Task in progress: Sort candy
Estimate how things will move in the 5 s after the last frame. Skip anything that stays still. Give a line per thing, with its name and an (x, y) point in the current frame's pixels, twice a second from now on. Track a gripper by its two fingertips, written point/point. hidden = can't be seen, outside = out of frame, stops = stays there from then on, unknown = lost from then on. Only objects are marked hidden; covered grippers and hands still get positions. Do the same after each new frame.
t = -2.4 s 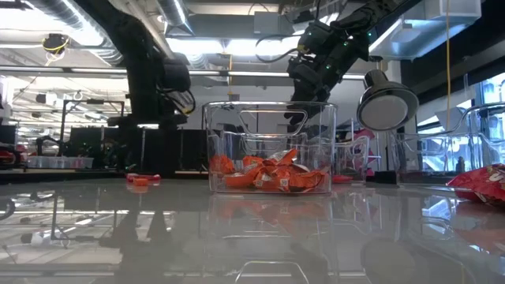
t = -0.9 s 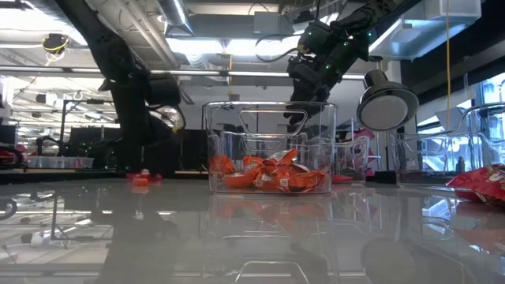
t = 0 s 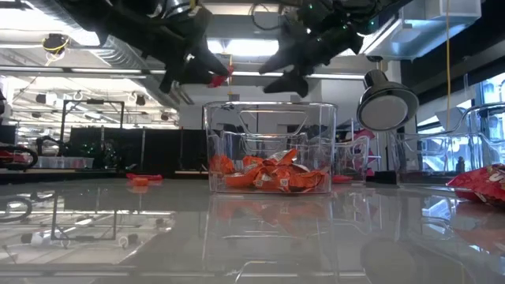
small red wrapped candy: (220, 77) (223, 67) (226, 58) (230, 49) (241, 56) (281, 86) (302, 125) hidden hidden hidden hidden
robot's left gripper: (221, 82)/(227, 75) (229, 60)/(235, 53) (231, 53)/(236, 45) (232, 52)/(237, 43) (229, 59)/(239, 44) (217, 82)/(228, 71) (213, 89)/(224, 79) (212, 90)/(224, 79) (196, 110)/(211, 102) (150, 153)/(168, 152) (150, 169)/(165, 169)
robot's right gripper: (260, 71)/(265, 89) (235, 33)/(241, 54) (222, 29)/(227, 51) (225, 42)/(225, 44) (232, 45)/(232, 47) (279, 86)/(280, 86) (294, 128)/(295, 128) (292, 131)/(297, 132) (287, 129)/(296, 132) stops

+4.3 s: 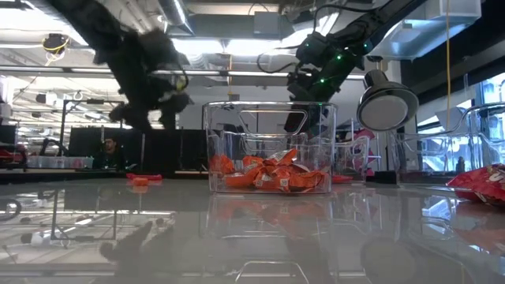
small red wrapped candy: (144, 177) (144, 177) (144, 177) (141, 177) (135, 179) stops
robot's left gripper: (159, 138)/(176, 136) (145, 166)/(162, 166) (154, 175)/(166, 175) (146, 183)/(154, 185) (145, 164)/(153, 163) (147, 159)/(157, 160) (143, 176)/(152, 178) (139, 182)/(142, 183) (156, 168)/(156, 168) (168, 134)/(169, 133) (141, 158)/(144, 163)

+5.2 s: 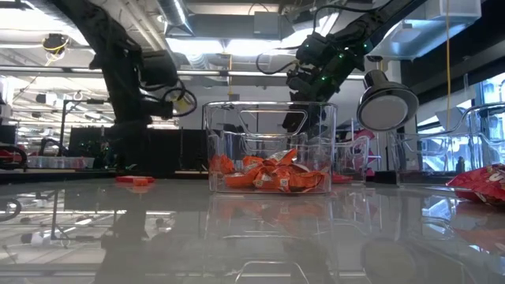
small red wrapped candy: (135, 180) (135, 180) (135, 180) (135, 180) (165, 124) (195, 67) (220, 20) (225, 15) (260, 35) (291, 83) (290, 118)
robot's left gripper: (148, 160)/(144, 168) (144, 174)/(136, 182) (132, 189)/(129, 192) (137, 183)/(135, 185) (165, 139)/(167, 137) (214, 43)/(215, 33) (229, 12)/(230, 1) (229, 13)/(230, 2) (215, 29)/(217, 20) (200, 67)/(202, 59) (190, 90)/(192, 82)
robot's right gripper: (284, 125)/(292, 131) (283, 125)/(290, 131) (278, 122)/(283, 128) (279, 122)/(284, 128) (267, 101)/(270, 111) (233, 52)/(233, 67) (210, 8)/(211, 28) (210, 14)/(211, 22) (247, 32)/(248, 35) (294, 103)/(296, 103) (295, 124)/(298, 124)

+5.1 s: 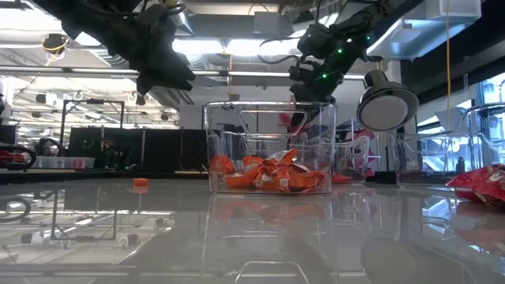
red Skittles packet: (481, 181) (481, 181) (481, 181) (481, 181) (482, 182) (480, 181) (451, 95) (453, 94) (481, 142) (476, 174) (477, 179)
robot's left gripper: (191, 88)/(193, 80) (182, 101)/(185, 92) (177, 103)/(179, 92) stops
robot's right gripper: (293, 123)/(299, 123) (300, 99)/(308, 103) (405, 78)/(388, 99) outside/(453, 136) outside/(470, 178) (495, 173)/(492, 173) (426, 50)/(425, 50) (445, 90)/(445, 90) (474, 129)/(474, 129) (467, 104)/(468, 112) (435, 63)/(409, 88)

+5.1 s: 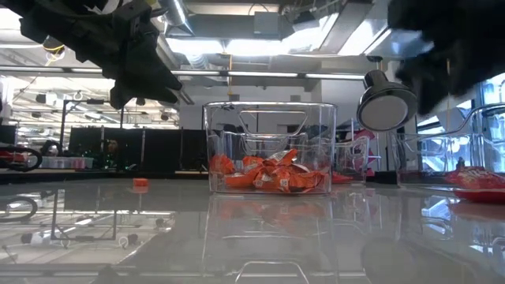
red Skittles packet: (483, 196) (483, 196) (484, 195) (480, 182) (463, 140) (440, 81) (473, 112) (454, 155) (452, 157) stops
robot's right gripper: (453, 98)/(422, 115) (479, 185)/(453, 183) (468, 203)/(452, 197) (461, 200)/(460, 199) (410, 120)/(410, 120) (410, 63)/(410, 63) (441, 95)/(441, 95) (461, 119)/(461, 116) (445, 6)/(421, 45) outside/(466, 126) outside/(493, 184)

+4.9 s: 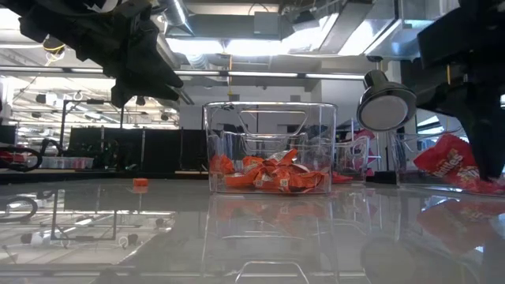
red Skittles packet: hidden hidden hidden (481, 198) (480, 198) (477, 198) (478, 194) (476, 158) (458, 95) (455, 80) (451, 121)
red Skittles packet: hidden (502, 215) (495, 218) (484, 224) (484, 224) (478, 224) (458, 222) stops
red Skittles packet: hidden hidden hidden hidden hidden (498, 190) (468, 190) stops
robot's right gripper: outside/(493, 179) outside outside (452, 152)/(452, 152) outside/(502, 155) outside/(476, 193) outside/(481, 196) (498, 159)/(489, 158) (449, 81)/(445, 83) (439, 71)/(440, 72) (463, 114)/(465, 113)

